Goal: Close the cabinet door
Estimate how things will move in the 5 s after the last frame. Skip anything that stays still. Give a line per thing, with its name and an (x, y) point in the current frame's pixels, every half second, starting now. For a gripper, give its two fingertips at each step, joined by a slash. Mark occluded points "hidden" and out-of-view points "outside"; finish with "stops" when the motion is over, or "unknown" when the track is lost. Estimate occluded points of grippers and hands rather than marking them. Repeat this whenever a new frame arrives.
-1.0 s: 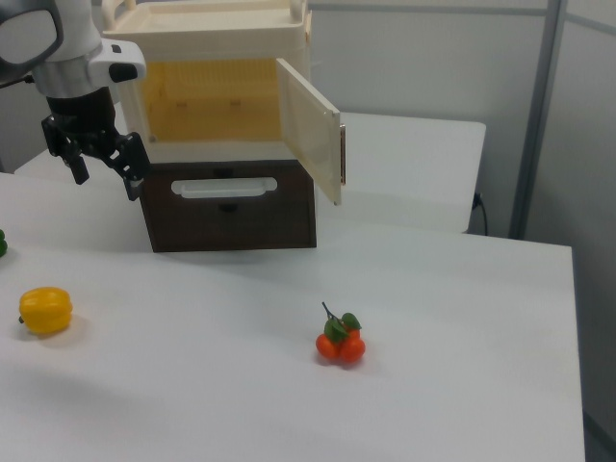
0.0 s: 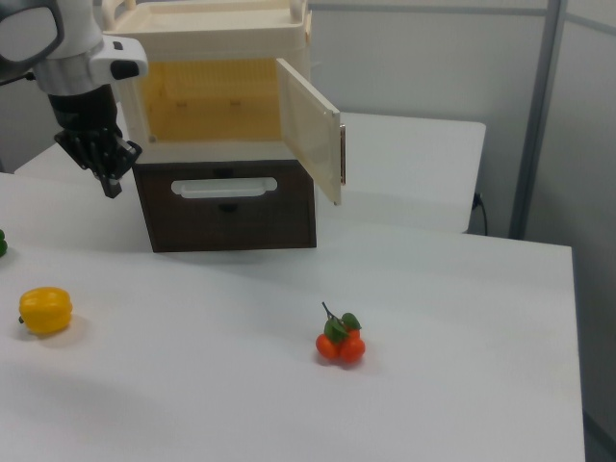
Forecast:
cream cabinet door: (309, 128) (309, 128) (301, 127) (294, 127) (283, 124) (258, 115) (234, 107) (216, 100) stops
gripper: (115, 195)/(115, 195) (266, 144)/(266, 143) (380, 148)/(380, 148) (357, 140)/(356, 139) (295, 153)/(295, 153) (215, 137)/(215, 136) (190, 115)/(190, 115) (196, 105)/(195, 104) (193, 105)/(193, 105) (179, 185)/(160, 174) (163, 224)/(122, 202)

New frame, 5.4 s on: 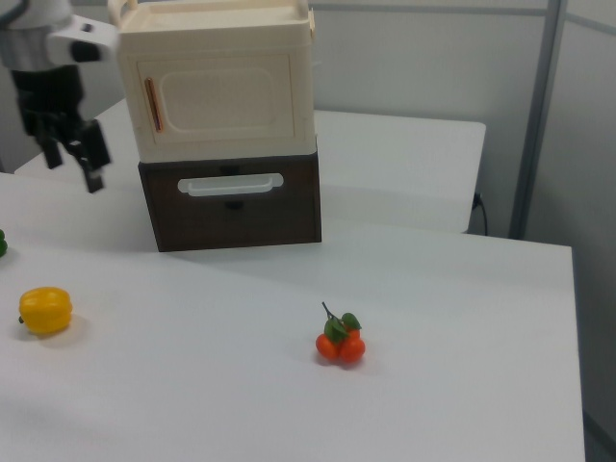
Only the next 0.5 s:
gripper: (94, 190)/(57, 168) (97, 200)/(53, 186)

